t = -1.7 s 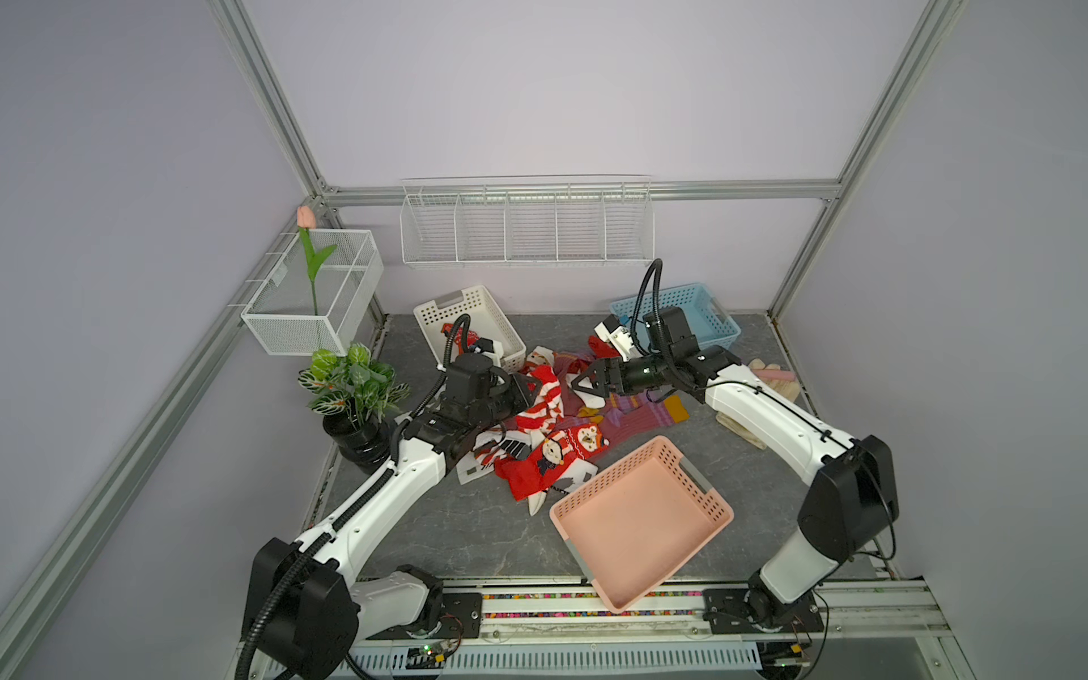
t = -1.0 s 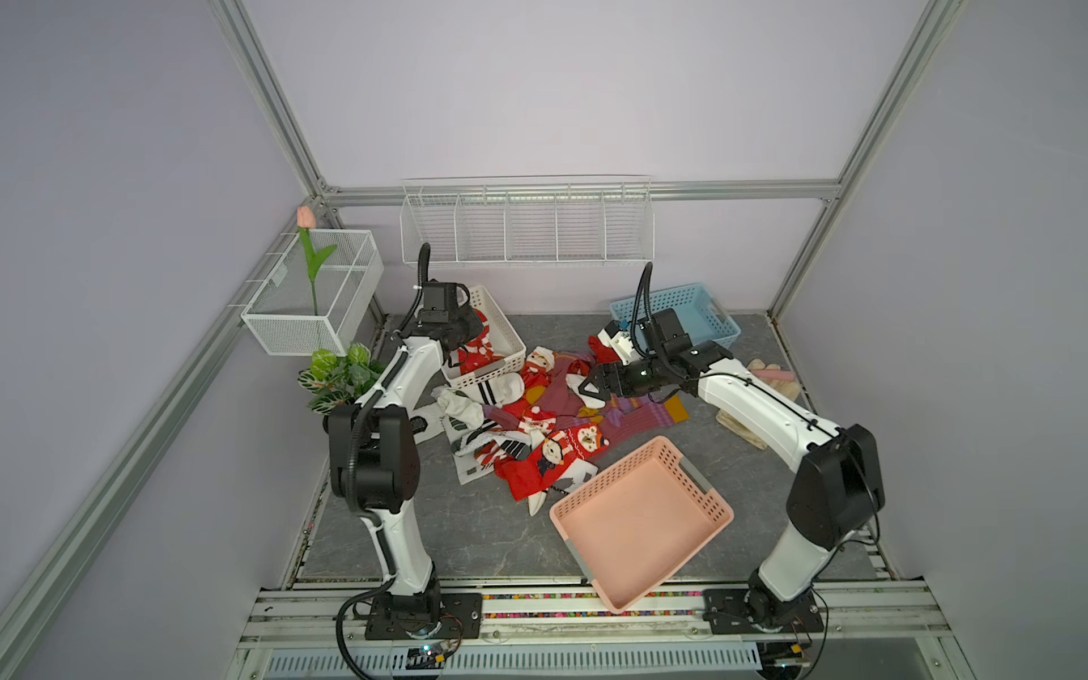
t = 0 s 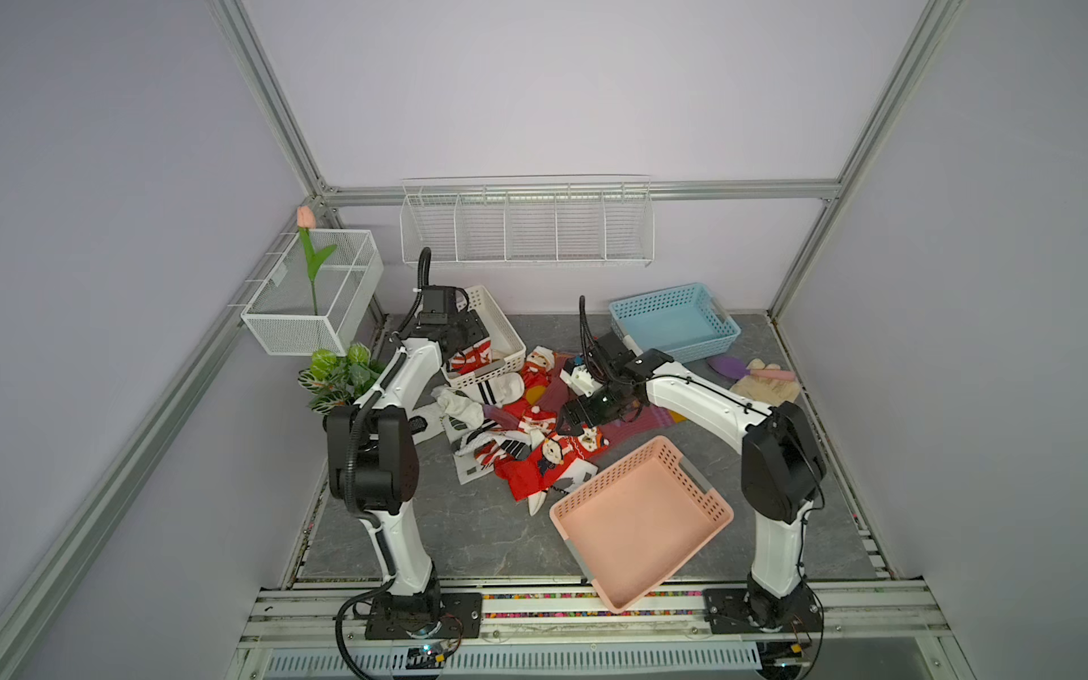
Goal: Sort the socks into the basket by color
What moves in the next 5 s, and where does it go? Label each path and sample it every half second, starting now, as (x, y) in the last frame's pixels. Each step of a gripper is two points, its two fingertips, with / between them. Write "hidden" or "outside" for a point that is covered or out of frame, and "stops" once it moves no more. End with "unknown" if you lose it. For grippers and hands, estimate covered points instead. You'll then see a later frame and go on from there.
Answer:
red Christmas sock with figure cuff: (534, 466) (534, 466) (534, 461) (544, 442) (544, 407) (548, 384) (553, 376) (555, 376) (550, 371) (518, 353) (476, 339)
robot's left gripper: (459, 339)/(481, 327) (465, 351)/(486, 338) (485, 357)/(507, 346) (509, 368)/(528, 359) (525, 361)/(538, 352) (543, 358)/(551, 351) (559, 359)/(561, 356) (562, 361)/(562, 361) (559, 357)/(559, 357) (523, 330)/(523, 330) (487, 305)/(487, 305)
robot's right gripper: (558, 431)/(587, 418) (546, 455)/(564, 443) (558, 435)/(558, 435) (569, 407)/(570, 406) (567, 384)/(568, 383) (558, 358)/(559, 358) (555, 350)/(555, 350) (559, 349)/(561, 349) (575, 344)/(591, 345) (592, 354)/(611, 353) (574, 379)/(597, 376)

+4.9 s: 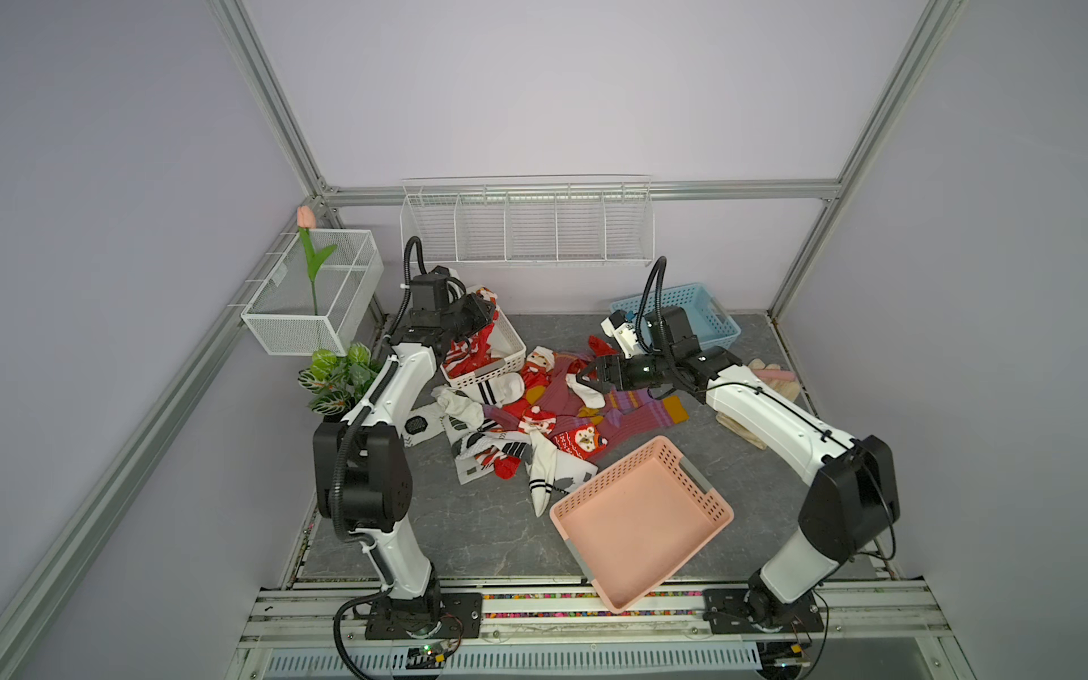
red snowflake sock with bear face: (580, 440) (580, 440) (580, 440) (580, 440) (580, 440) (580, 440) (580, 440) (580, 439) (579, 425) (575, 399) (573, 398)
robot's left gripper: (492, 308)/(492, 308) (482, 316)/(482, 316) (478, 332)/(487, 327) (471, 339)/(489, 330) (465, 330)/(485, 319) (473, 344)/(492, 334) (488, 358)/(507, 349) (492, 359)/(512, 350) (509, 370)/(530, 363) (538, 387)/(557, 382) (553, 386)/(571, 382)
robot's right gripper: (577, 377)/(601, 375) (563, 390)/(588, 386) (568, 413)/(594, 406) (569, 428)/(596, 419) (564, 441)/(592, 430) (563, 446)/(591, 433) (569, 449)/(596, 435) (580, 445)/(587, 441) (583, 426)/(586, 425) (577, 401)/(579, 400) (575, 399)/(577, 399)

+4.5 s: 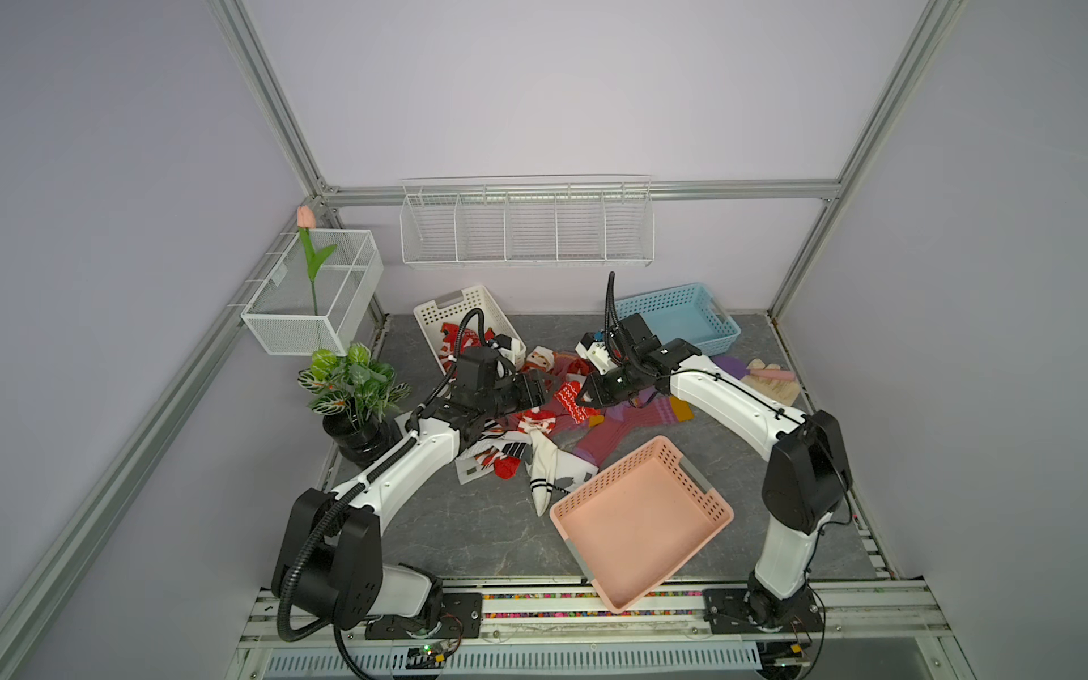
red snowflake sock with bear face: (575, 399) (573, 398) (571, 397) (566, 396) (543, 388) (499, 351) (481, 354) stops
robot's left gripper: (538, 387)/(556, 382) (553, 386)/(571, 382) (561, 381)/(574, 376) (570, 373)/(570, 373) (548, 366)/(548, 366) (493, 324)/(493, 324) (478, 328)/(478, 328) (466, 335)/(485, 327) (462, 326)/(485, 316) (464, 335)/(487, 325) (470, 340)/(493, 330)
robot's right gripper: (577, 401)/(579, 400) (575, 399)/(577, 399) (569, 393)/(570, 393) (562, 391)/(575, 393) (572, 386)/(593, 385) (585, 396)/(611, 392) (587, 407)/(614, 401) (591, 414)/(619, 406) (605, 421)/(635, 413) (616, 427)/(647, 420) (624, 421)/(643, 417)

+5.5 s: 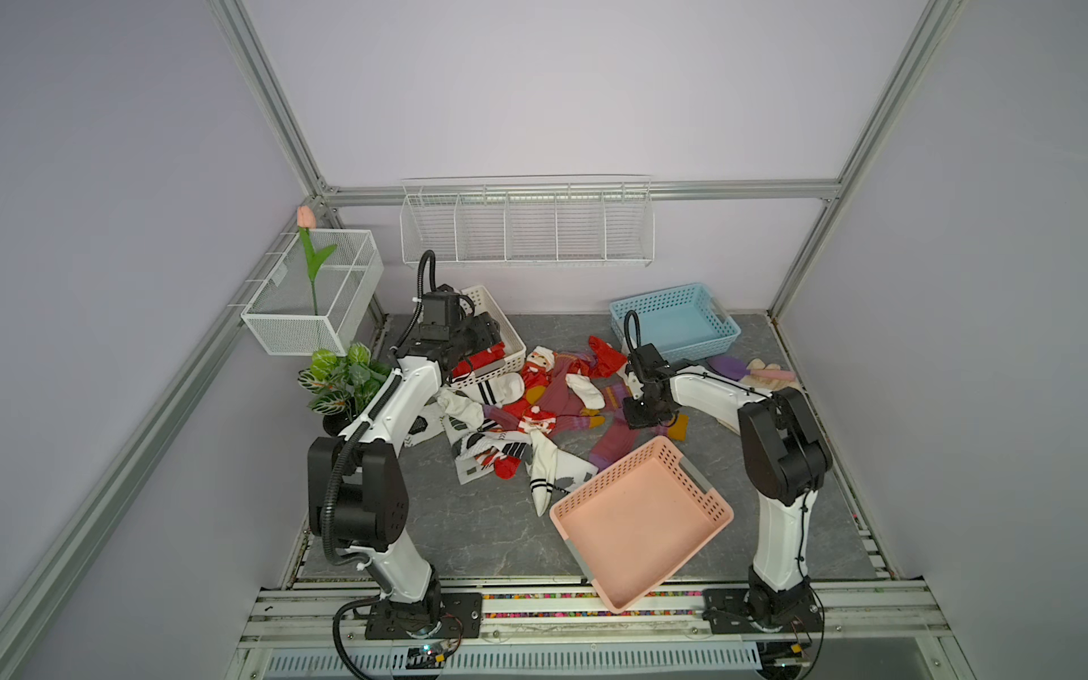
purple sock with yellow toe: (632, 430) (626, 423) (629, 389) (654, 325) (672, 308) (661, 325) (653, 331) stops
robot's left gripper: (473, 337)/(497, 326) (488, 343)/(511, 328) (490, 346)/(514, 323) (489, 350)/(514, 328) (493, 356)/(522, 337) (489, 356)/(520, 339) (488, 361)/(520, 344) (487, 364)/(520, 348) (484, 365)/(515, 352) (502, 362)/(502, 362) (489, 369)/(517, 358)
robot's right gripper: (634, 423)/(635, 423) (634, 400)/(636, 400) (639, 370)/(640, 370) (668, 307)/(670, 308) (684, 293)/(685, 294) (670, 328)/(673, 329) (654, 326)/(678, 333) (633, 333)/(667, 338) (600, 385)/(631, 384) (590, 384)/(621, 382) (588, 393)/(620, 390)

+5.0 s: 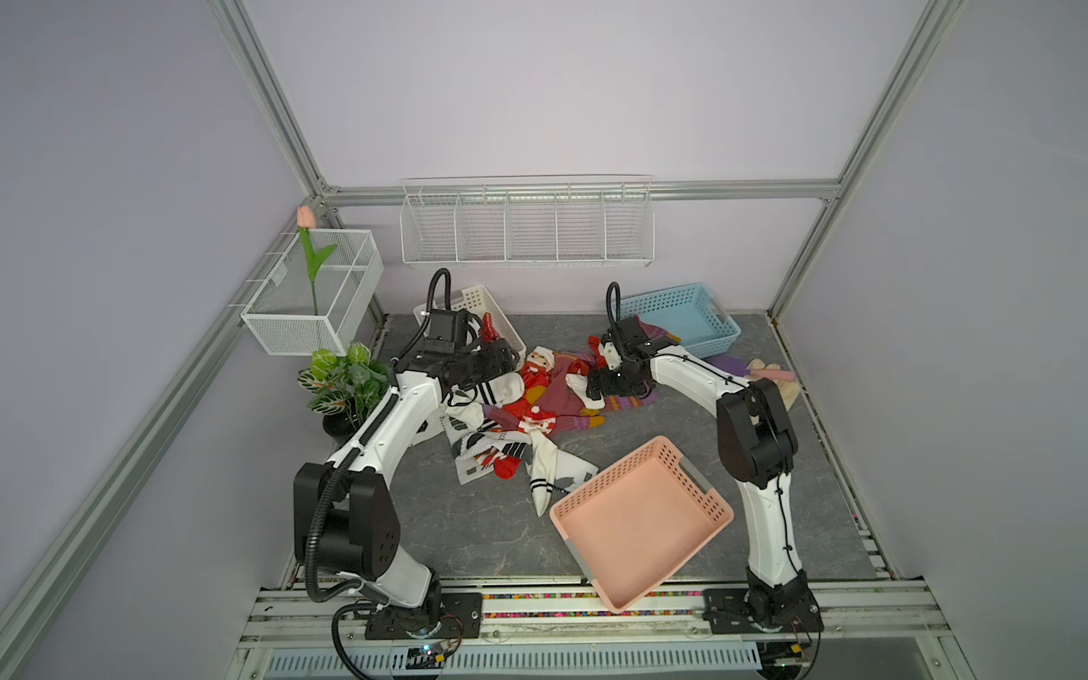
purple sock with yellow toe: (614, 401) (614, 401) (614, 401) (614, 402) (615, 404) (619, 386) (629, 374) (672, 309) (672, 313) (663, 330) (656, 333)
small white sock: (585, 391) (585, 391) (585, 391) (588, 392) (597, 396) (598, 388) (595, 396) (604, 405) stops
robot's left gripper: (489, 369)/(517, 358) (483, 370)/(519, 356) (487, 367)/(523, 353) (487, 366)/(523, 352) (488, 365)/(524, 352) (490, 369)/(526, 356) (492, 368)/(528, 356) (508, 371)/(545, 363) (523, 378)/(559, 372) (541, 368)/(576, 365) (560, 370)/(591, 371)
robot's right gripper: (588, 393)/(620, 390) (599, 398)/(631, 394) (609, 395)/(642, 390) (615, 401)/(637, 396) (630, 405)/(632, 405) (631, 382)/(633, 382) (639, 363)/(641, 362) (682, 295)/(683, 295) (682, 289)/(684, 290) (662, 319)/(679, 323) (659, 317)/(690, 325)

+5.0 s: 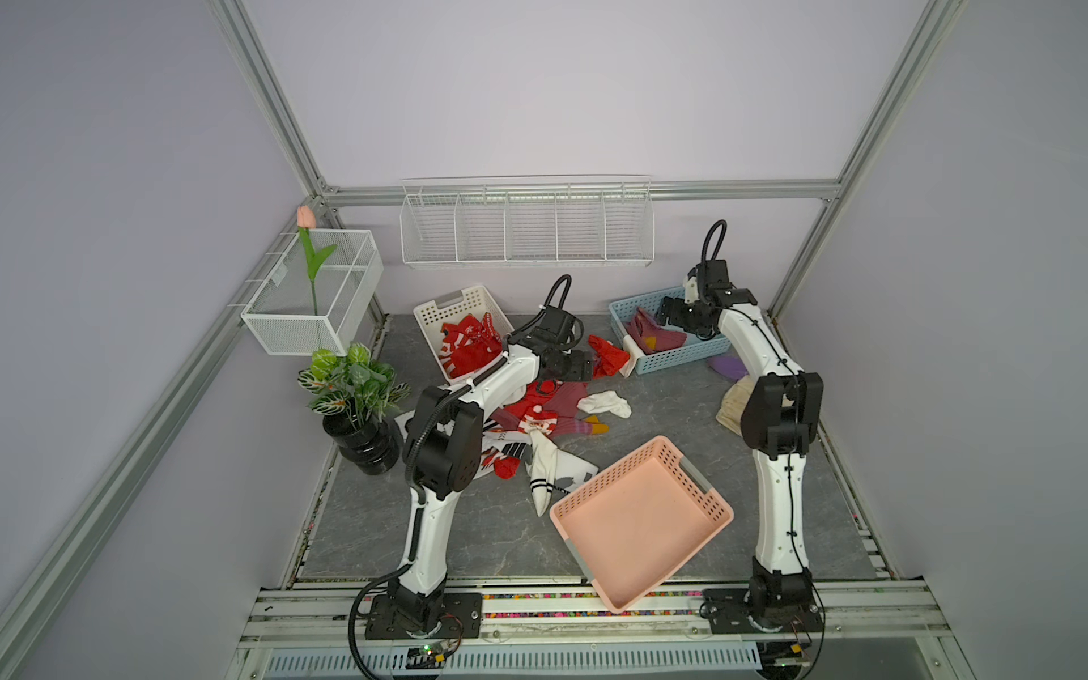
purple sock with yellow toe: (569, 389) (569, 389) (566, 388) (566, 377) (575, 361) (582, 350) (600, 341) (640, 324) (661, 317) (657, 326) (656, 331)
robot's left gripper: (560, 370)/(591, 371) (575, 376)/(575, 376) (571, 359)/(571, 359) (569, 348)/(569, 348) (583, 335)/(583, 335) (577, 333)/(577, 333) (558, 335)/(584, 337) (525, 344)/(559, 344) (510, 368)/(545, 365) (520, 384)/(554, 381) (539, 397)/(573, 400)
robot's right gripper: (659, 317)/(690, 325) (659, 314)/(690, 321) (652, 315)/(683, 322) (611, 339)/(634, 343) (577, 358)/(597, 344) (581, 354)/(583, 352) (596, 342)/(598, 342) (646, 308)/(648, 308) (664, 315)/(666, 316) (657, 325)/(670, 329) (652, 324)/(681, 331)

